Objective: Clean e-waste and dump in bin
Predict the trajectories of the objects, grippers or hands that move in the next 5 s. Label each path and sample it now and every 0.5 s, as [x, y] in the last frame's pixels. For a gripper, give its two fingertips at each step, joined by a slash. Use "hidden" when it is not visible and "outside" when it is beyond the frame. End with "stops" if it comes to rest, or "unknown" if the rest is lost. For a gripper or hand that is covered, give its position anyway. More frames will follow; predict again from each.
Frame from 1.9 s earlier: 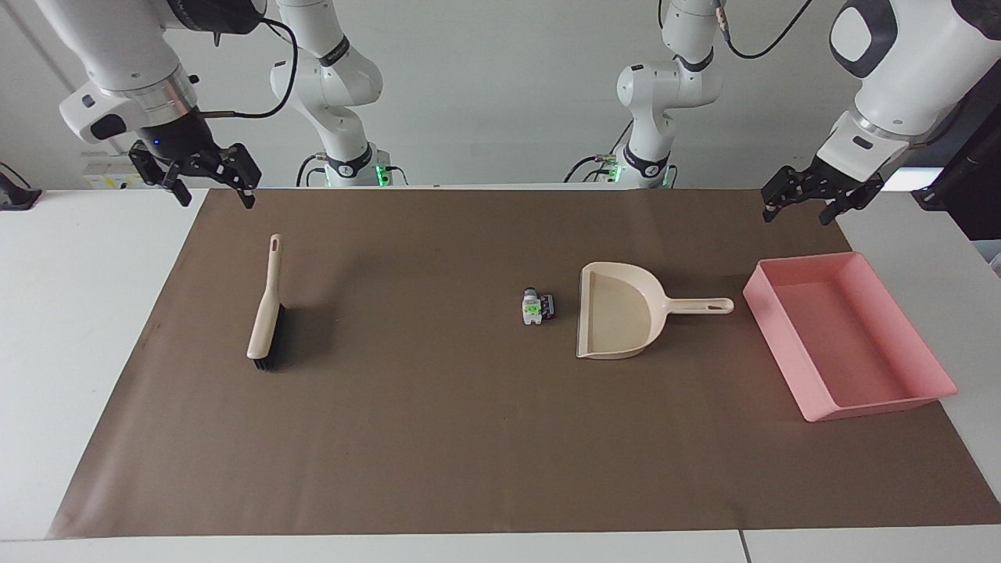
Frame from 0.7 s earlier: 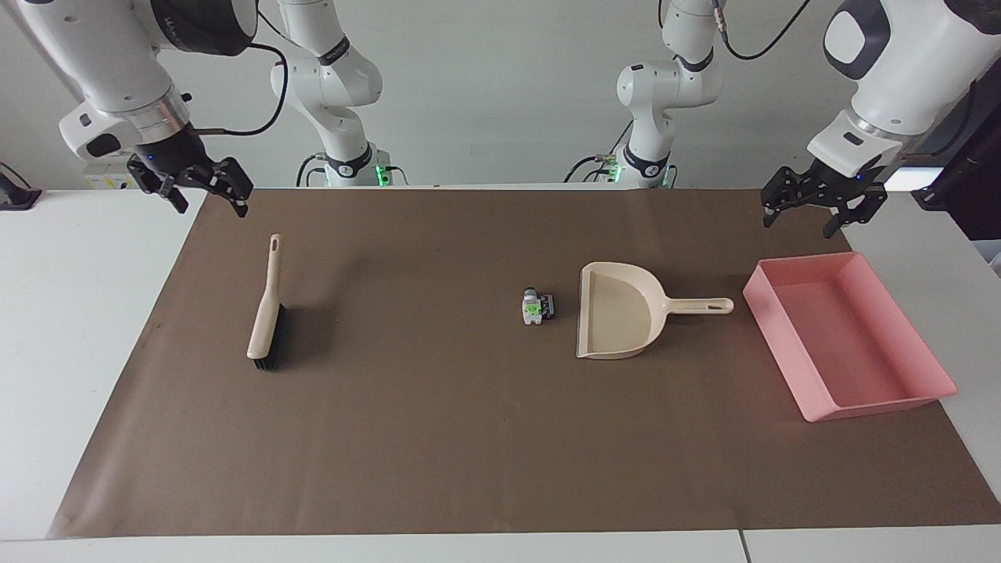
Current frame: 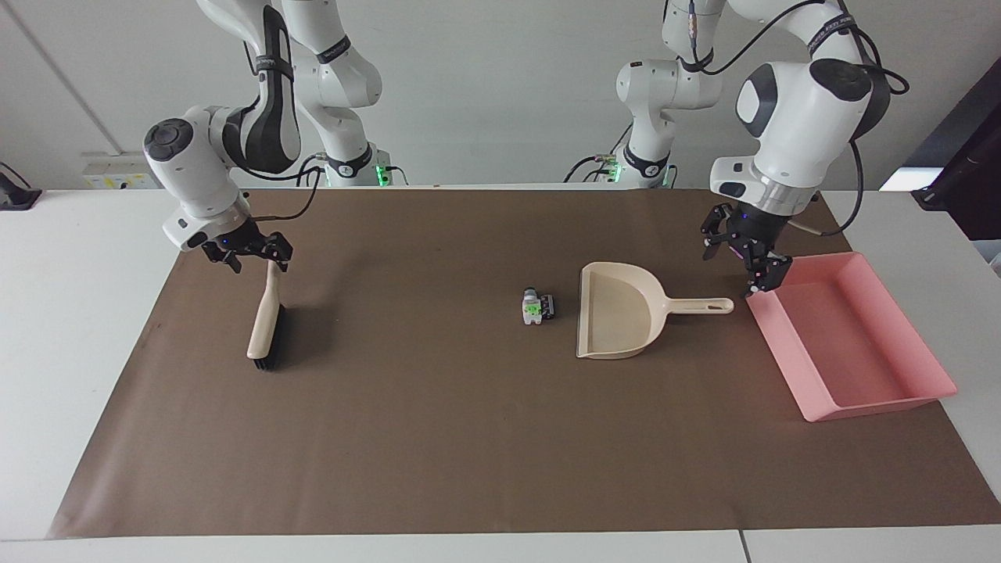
beige hand brush: [267, 310] [267, 310] [267, 310] [267, 310] [276, 311] [319, 304] [379, 291] [446, 274] [493, 278] [512, 287] [538, 288]
small white bottle with green cap: [532, 306] [532, 306] [532, 306] [532, 306] [532, 306] [532, 306] [532, 306] [532, 306] [532, 306] [533, 306] [554, 308]
robot's left gripper: [713, 259]/[750, 293] [697, 291]/[715, 329] [684, 298]/[697, 334] [680, 294]/[691, 329] [675, 302]/[682, 324] [682, 302]/[686, 315] [693, 294]/[697, 307] [671, 289]/[676, 302] [665, 286]/[670, 299] stops
robot's right gripper: [239, 270]/[282, 269] [247, 272]/[289, 271] [253, 274]/[289, 271] [261, 274]/[286, 272] [273, 274]/[285, 273] [299, 270]/[311, 270] [389, 248]/[401, 249] [455, 233]/[466, 234] [488, 239]/[498, 239] [501, 249]/[511, 249] [522, 253]/[532, 253]

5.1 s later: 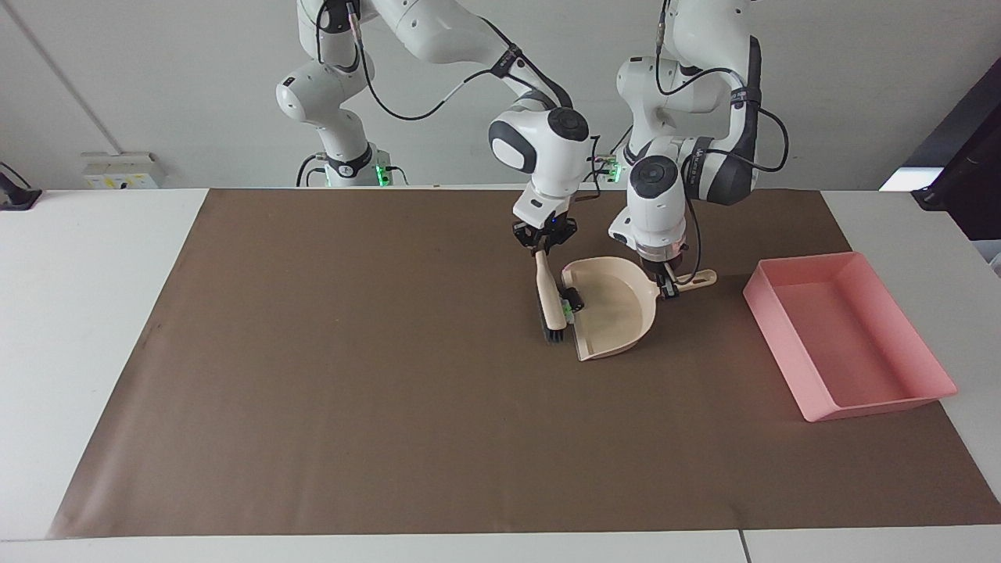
beige hand brush: [549, 289] [593, 292] [561, 272] [421, 283] [301, 312] [263, 314] stops
beige dustpan: [618, 305] [616, 305] [627, 305] [669, 306] [731, 297] [791, 282] [845, 262] [901, 252] [935, 253] [944, 257] [961, 253]
small white bottle with green cap: [565, 308] hidden [607, 311] [646, 316] [708, 312] [771, 300] [828, 280] [882, 272] [908, 274] [880, 291] [820, 313]
small black cylindrical component: [574, 299] [624, 286] [633, 289] [664, 294] [708, 296] [765, 282] [816, 256] [863, 232] [889, 222] [825, 280] [790, 307]
robot's left gripper: [663, 286]/[667, 299] [663, 292]/[668, 304] [674, 300]/[678, 312] [717, 289]/[722, 302] [783, 274]/[791, 287] [842, 255]/[853, 267] [887, 230]/[902, 241] [951, 213]/[970, 222] [990, 209]/outside outside outside
robot's right gripper: [535, 255]/[545, 254] [578, 256]/[588, 254] [552, 231]/[563, 229] [421, 231]/[434, 232] [288, 266]/[301, 266] [264, 276]/[276, 275] [274, 278]/[285, 278] [273, 278]/[284, 277] [270, 277]/[281, 277] [264, 277]/[286, 276] [246, 280]/[290, 280]

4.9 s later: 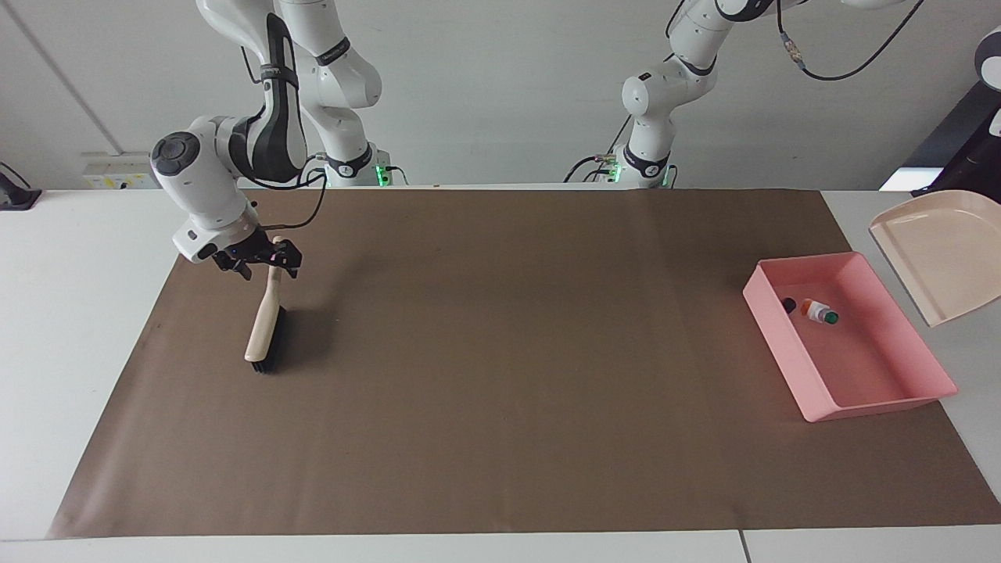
beige dustpan: [959, 253] [966, 251] [934, 278] [830, 290] [695, 294] [629, 313] [624, 320] stops
robot's left gripper: outside outside outside [894, 258]/[903, 272] [746, 268]/[751, 282] [665, 293]/[667, 305] [669, 305]/[672, 317] [669, 310]/[672, 322] [669, 305]/[674, 326] [712, 271]/[736, 303] [709, 272]/[753, 290]
robot's right gripper: [250, 277]/[293, 276] [222, 270]/[272, 272] [166, 215]/[223, 222] [150, 206]/[206, 216] [146, 205]/[201, 215] [173, 207]/[230, 214] [175, 205]/[232, 213] [180, 199]/[238, 206] [184, 201]/[242, 207] [193, 202]/[252, 207] [193, 202]/[252, 207]

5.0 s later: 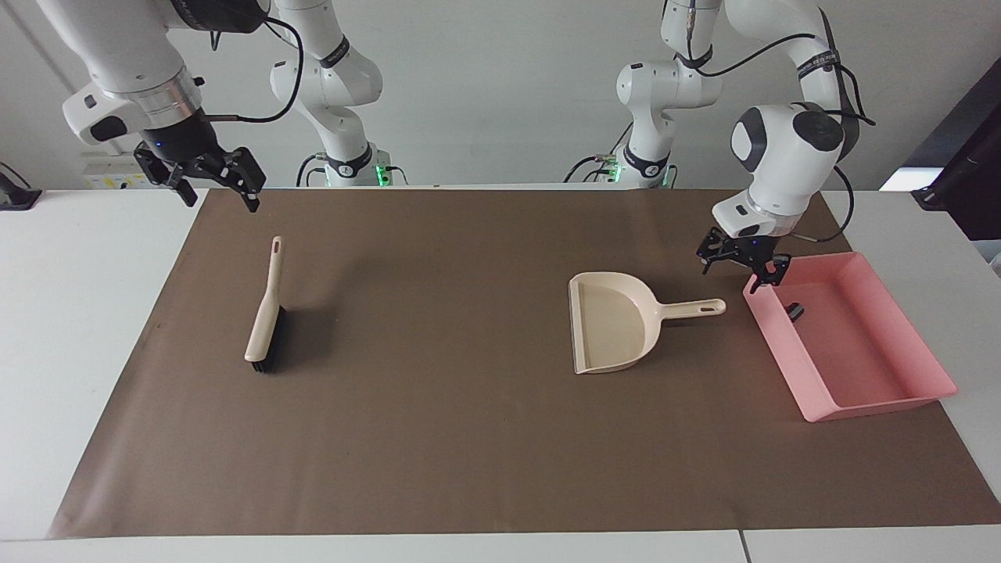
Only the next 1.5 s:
robot's left gripper: [709, 272]/[753, 290] [736, 272]/[785, 272] [770, 218]/[824, 217] [772, 213]/[823, 211]

